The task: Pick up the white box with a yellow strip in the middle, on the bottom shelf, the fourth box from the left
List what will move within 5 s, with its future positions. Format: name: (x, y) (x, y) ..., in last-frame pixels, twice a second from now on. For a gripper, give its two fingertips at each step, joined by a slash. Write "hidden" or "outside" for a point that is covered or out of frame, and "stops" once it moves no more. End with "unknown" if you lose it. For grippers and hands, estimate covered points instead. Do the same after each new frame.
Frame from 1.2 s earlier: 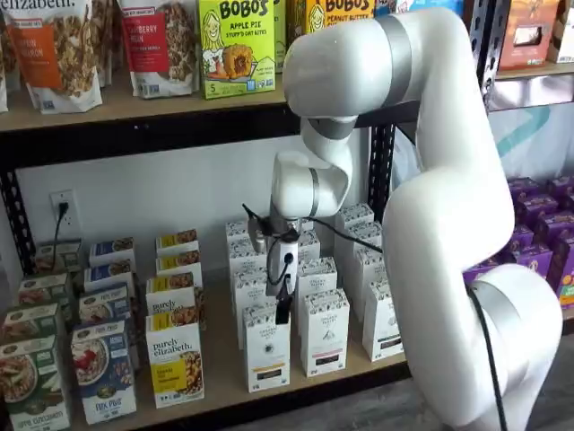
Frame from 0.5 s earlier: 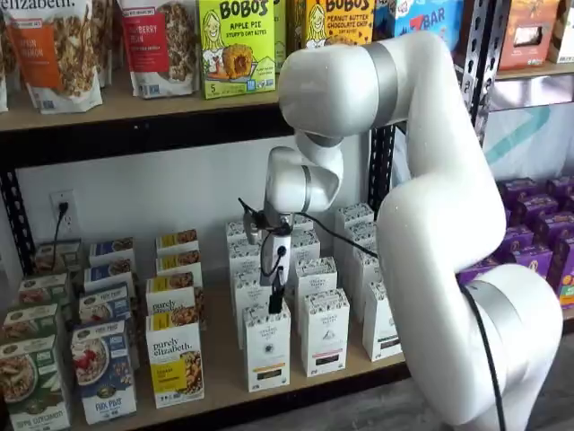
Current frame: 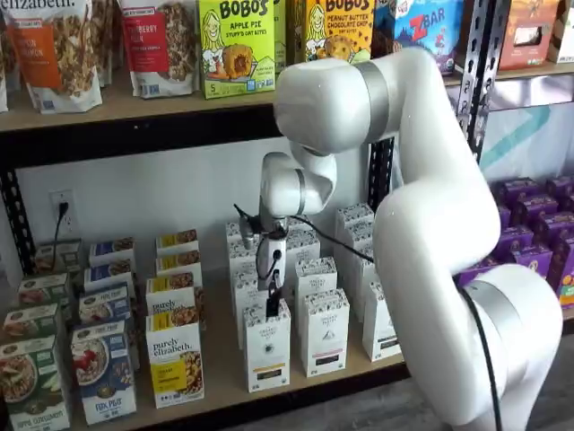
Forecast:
gripper: (272, 311)/(263, 288) (272, 315)/(264, 292) (273, 319)/(265, 296) (273, 324)/(265, 301) (269, 332)/(262, 308) (267, 337)/(259, 312) (266, 339)/(258, 315) (266, 338)/(260, 319) stops

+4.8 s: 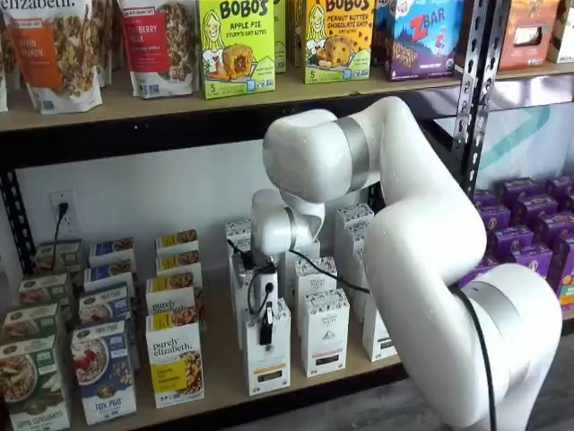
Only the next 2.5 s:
white box with yellow strip: (267, 348) (270, 348) (275, 353) (279, 362) (283, 370) (286, 379)
gripper: (265, 337)/(260, 322) (268, 336)/(263, 321) (274, 340)/(268, 325) (277, 347)/(272, 331) (284, 354)/(278, 336) (288, 365)/(281, 345)

